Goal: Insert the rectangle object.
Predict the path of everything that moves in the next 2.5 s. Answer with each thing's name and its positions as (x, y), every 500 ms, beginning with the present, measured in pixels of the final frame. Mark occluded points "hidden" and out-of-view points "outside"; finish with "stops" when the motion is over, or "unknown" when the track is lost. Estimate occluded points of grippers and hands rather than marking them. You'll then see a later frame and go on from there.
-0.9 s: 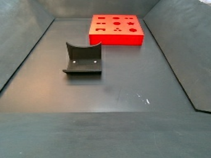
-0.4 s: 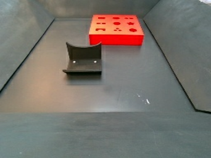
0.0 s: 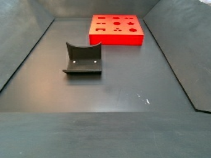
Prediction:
purple rectangular peg: hidden (103, 1) (103, 5) (103, 7) (103, 8) (102, 9)

